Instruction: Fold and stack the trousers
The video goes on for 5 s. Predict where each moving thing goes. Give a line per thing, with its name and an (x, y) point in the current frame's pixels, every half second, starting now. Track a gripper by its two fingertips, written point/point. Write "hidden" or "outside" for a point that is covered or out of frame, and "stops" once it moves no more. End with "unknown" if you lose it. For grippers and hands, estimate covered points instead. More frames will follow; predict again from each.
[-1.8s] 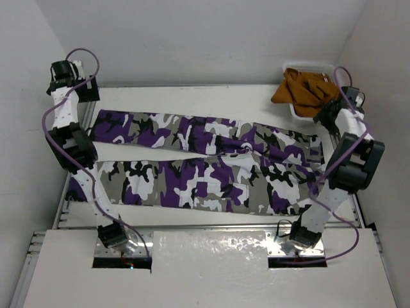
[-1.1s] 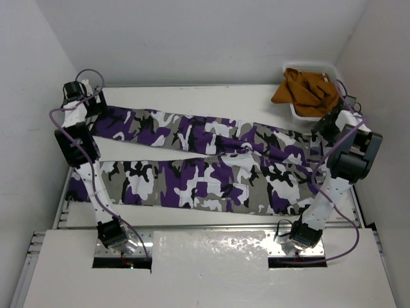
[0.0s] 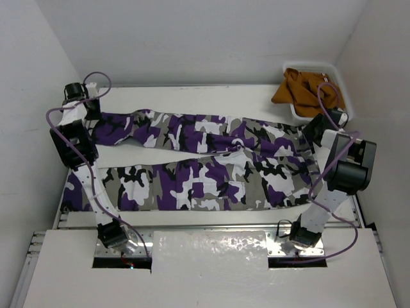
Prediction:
purple camouflage trousers: (208, 163) (208, 163) (208, 164) (208, 168) (208, 172) (208, 173) (205, 166) (205, 157) (200, 175) (201, 178) (208, 185)
robot's left gripper: (102, 118)/(102, 118) (100, 119)/(100, 119) (99, 118)/(99, 118) (96, 116)/(96, 116) (95, 123)/(95, 123) (94, 120)/(94, 120) (90, 109)/(90, 109) (82, 75)/(82, 75) (58, 133)/(58, 133) (57, 149)/(57, 149) (69, 195)/(69, 195)
robot's right gripper: (305, 131)/(313, 138) (299, 140)/(309, 147) (304, 122)/(317, 130) (303, 147)/(310, 156) (312, 153)/(325, 162) (307, 152)/(320, 161) (311, 148)/(311, 148) (317, 117)/(317, 117) (320, 129)/(320, 129) (321, 127)/(321, 127) (329, 167)/(330, 168)

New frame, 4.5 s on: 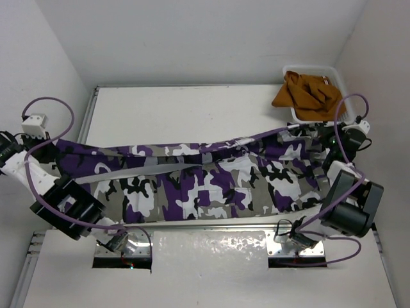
purple camouflage trousers: (201, 178) (207, 185) (211, 189) (211, 188) (206, 179) (200, 160) (200, 160) (200, 160) (199, 160) (196, 161) (203, 168)
robot's left gripper: (57, 149)/(57, 149) (69, 195)/(69, 195) (74, 208)/(75, 208) (73, 204)/(74, 204) (80, 174)/(80, 175) (72, 126)/(72, 126) (78, 134)/(78, 134) (79, 135)/(79, 135) (77, 131)/(77, 131) (54, 128)/(54, 128) (61, 183)/(69, 186)
robot's right gripper: (321, 127)/(321, 127) (329, 167)/(330, 168) (350, 165)/(359, 178) (254, 162)/(259, 160) (246, 165)/(250, 164) (251, 141)/(261, 141) (285, 153)/(297, 165) (298, 157)/(304, 165) (310, 155)/(310, 155) (330, 148)/(330, 148) (318, 178)/(318, 178)

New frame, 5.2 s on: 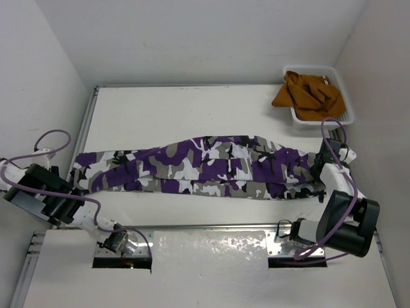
purple camouflage trousers: (206, 170) (206, 170) (206, 170) (206, 170) (202, 162) (205, 169) (203, 174) (203, 180) (203, 185) (203, 190) (202, 190)
robot's left gripper: (56, 188)/(65, 189) (66, 200)/(77, 196) (79, 191)/(83, 190) (72, 183)/(72, 183) (64, 128)/(64, 128) (71, 177)/(71, 177) (62, 171)/(62, 171) (63, 181)/(63, 181) (59, 180)/(59, 180) (57, 198)/(62, 197) (59, 157)/(67, 158)
robot's right gripper: (318, 177)/(318, 177) (319, 174)/(319, 174) (319, 174)/(319, 174) (322, 168)/(322, 168) (327, 134)/(327, 134) (323, 168)/(323, 168) (325, 160)/(325, 160) (327, 176)/(327, 176) (330, 177)/(330, 177) (320, 204)/(332, 215) (327, 148)/(330, 150)

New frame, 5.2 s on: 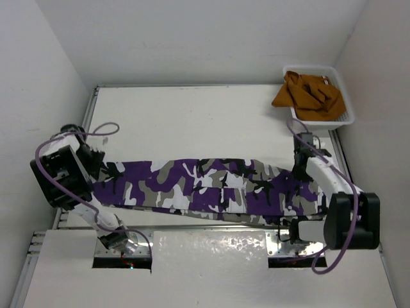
purple camouflage trousers: (202, 190) (204, 177) (202, 165) (202, 164) (202, 164) (209, 162) (218, 160) (227, 157) (230, 157) stops
robot's left gripper: (90, 177)/(96, 179) (100, 168)/(106, 169) (104, 137)/(111, 138) (65, 169)/(78, 165) (68, 192)/(84, 186) (79, 185)/(79, 185) (101, 113)/(101, 113) (178, 123)/(178, 123) (200, 142)/(200, 142) (213, 132)/(221, 146) (149, 153)/(162, 156)
robot's right gripper: (302, 180)/(302, 180) (298, 171)/(298, 171) (309, 134)/(318, 139) (306, 161)/(319, 178) (305, 163)/(319, 178) (309, 151)/(325, 164) (288, 144)/(307, 152) (279, 150)/(297, 157) (275, 147)/(294, 154) (273, 143)/(291, 149) (236, 145)/(244, 145)

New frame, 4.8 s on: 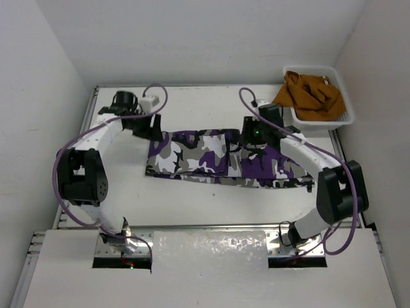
purple camouflage trousers: (231, 158) (231, 158) (226, 157) (183, 147) (181, 150) (197, 159) (203, 159) (209, 159) (213, 160) (212, 164) (179, 149)
robot's left gripper: (153, 137)/(163, 140) (150, 156)/(163, 158) (154, 158)/(155, 158) (120, 127)/(120, 127) (162, 120)/(162, 121) (200, 147)/(200, 148) (223, 148)/(223, 148) (233, 142)/(243, 151) (172, 123)/(188, 131) (168, 154)/(183, 158) (148, 147)/(153, 148)
robot's right gripper: (241, 139)/(249, 139) (250, 148)/(258, 149) (270, 151)/(279, 152) (281, 160)/(288, 161) (276, 160)/(284, 162) (253, 162)/(261, 163) (238, 156)/(243, 158) (249, 147)/(261, 152) (271, 135)/(283, 140) (252, 166)/(255, 167) (242, 148)/(247, 149)

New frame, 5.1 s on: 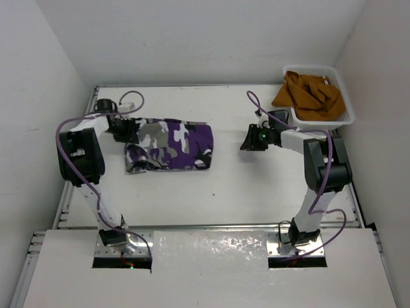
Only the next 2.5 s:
purple camouflage trousers: (168, 145) (140, 132) (137, 130) stops
robot's left gripper: (131, 142)/(136, 142) (94, 122)/(111, 124) (96, 121)/(98, 121) (100, 138)/(102, 138) (91, 135)/(101, 135) (59, 147)/(70, 144)
robot's right gripper: (242, 148)/(246, 148) (243, 143)/(248, 143) (243, 142)/(249, 142) (244, 145)/(250, 145) (256, 139)/(263, 140) (274, 140)/(289, 145)

